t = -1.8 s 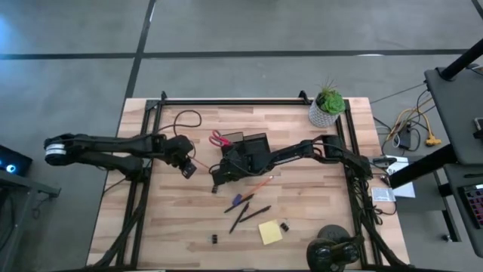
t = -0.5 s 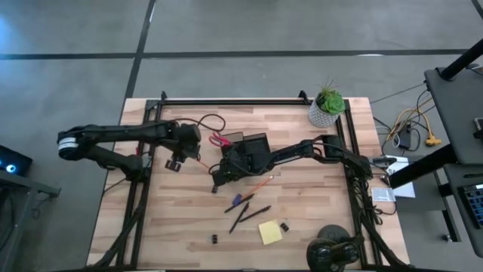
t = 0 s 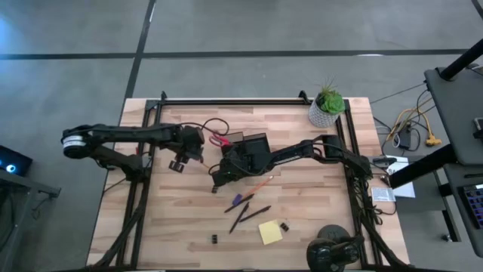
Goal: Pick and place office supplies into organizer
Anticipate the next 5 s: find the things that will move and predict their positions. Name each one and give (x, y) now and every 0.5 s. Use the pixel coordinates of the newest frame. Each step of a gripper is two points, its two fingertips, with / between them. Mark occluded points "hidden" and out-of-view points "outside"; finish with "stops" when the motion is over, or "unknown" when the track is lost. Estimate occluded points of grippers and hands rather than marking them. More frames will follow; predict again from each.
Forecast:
orange pencil: (203, 165) (203, 165) (203, 165) (203, 165) (203, 164) (203, 157) (206, 141) (216, 130) (228, 134) hidden hidden
robot's left gripper: (194, 150)/(191, 156) (191, 151)/(188, 156) (191, 151)/(190, 155) (191, 152)/(189, 156) (190, 155)/(189, 156) (187, 150)/(186, 151) (184, 133)/(184, 134) (189, 112)/(189, 112) (198, 117)/(198, 118) (205, 123)/(205, 124) (211, 126)/(210, 127)
robot's right gripper: (223, 176)/(223, 176) (223, 176)/(223, 176) (223, 176)/(223, 176) (223, 176)/(223, 176) (223, 176)/(223, 176) (228, 162)/(228, 162) (257, 135)/(258, 135) (261, 134)/(261, 134) (274, 129)/(274, 129) (279, 127)/(279, 127) (280, 133)/(280, 133)

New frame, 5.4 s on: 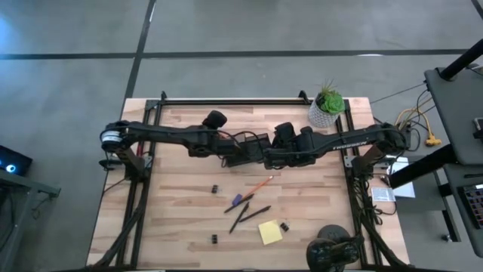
robot's left gripper: (208, 121)/(206, 124) (190, 135)/(190, 138) (188, 163)/(189, 166) (187, 175)/(188, 178) (186, 170)/(187, 172) stops
robot's right gripper: (279, 135)/(279, 135) (271, 153)/(271, 153) (262, 184)/(262, 183) (250, 196)/(249, 191) (226, 198)/(224, 193) (215, 190)/(217, 183) (216, 191)/(218, 183) (216, 192)/(218, 184) (216, 192)/(218, 185) stops

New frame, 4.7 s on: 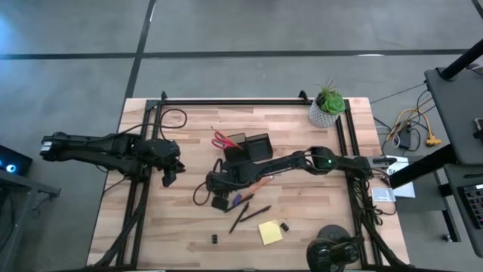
robot's left gripper: (185, 167)/(185, 170) (185, 167)/(185, 170) (185, 165)/(186, 168) (186, 164)/(187, 167) (186, 164)/(187, 167) (186, 164)/(187, 167) (192, 172)/(192, 175) (200, 195)/(200, 198) (196, 232)/(195, 236) (206, 239)/(206, 244) (209, 237)/(209, 246)
robot's right gripper: (217, 190)/(218, 186) (212, 184)/(213, 181) (232, 162)/(233, 159) (234, 158)/(235, 156) (236, 158)/(237, 154) (229, 169)/(231, 160) (233, 201)/(236, 191) (257, 231)/(261, 221) (276, 242)/(281, 233) (280, 245)/(285, 235) (284, 250)/(289, 240)

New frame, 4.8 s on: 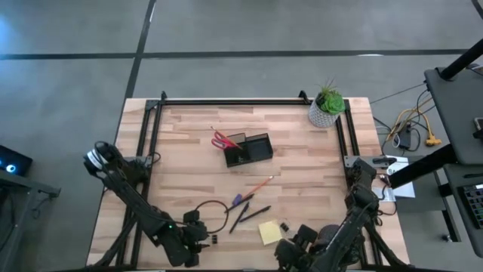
black binder clip: (214, 239) (214, 239) (214, 239) (214, 239) (214, 238) (210, 240) (208, 235) (211, 227) (215, 222) stops
robot's left gripper: (209, 239)/(209, 247) (209, 237)/(209, 245) (211, 236)/(211, 244) (211, 237)/(211, 241) (212, 235)/(212, 239) (212, 239)/(212, 239) (211, 238)/(211, 238) (213, 224)/(213, 224) (211, 211)/(211, 211) (212, 213)/(211, 221) (214, 216)/(213, 221)

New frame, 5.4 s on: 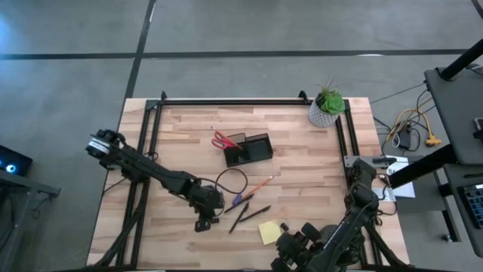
black binder clip: (215, 221) (213, 221) (214, 217) (214, 217) (214, 217) (214, 219) (218, 214) (220, 212) (220, 212) (220, 214) (220, 216)
robot's left gripper: (215, 217)/(215, 222) (217, 218)/(217, 223) (218, 210)/(218, 215) (213, 210)/(213, 215) (214, 213)/(213, 217) (214, 215)/(214, 215) (220, 210)/(220, 210) (218, 203)/(218, 203) (219, 204)/(219, 210) (219, 208)/(218, 213) (220, 209)/(219, 214)

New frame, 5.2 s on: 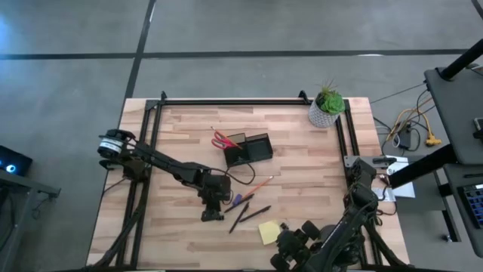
black binder clip: (220, 217) (221, 216) (222, 215) (227, 199) (231, 188) (232, 188) (232, 188) (232, 188) (231, 188) (231, 187) hidden
robot's left gripper: (221, 212)/(220, 216) (220, 214)/(220, 217) (222, 215)/(222, 215) (225, 192)/(225, 192) (231, 175)/(231, 175) (229, 182)/(230, 186) (229, 181)/(232, 187) (232, 182)/(233, 185) (231, 184)/(232, 186) (231, 185)/(231, 185) (235, 177)/(235, 177)

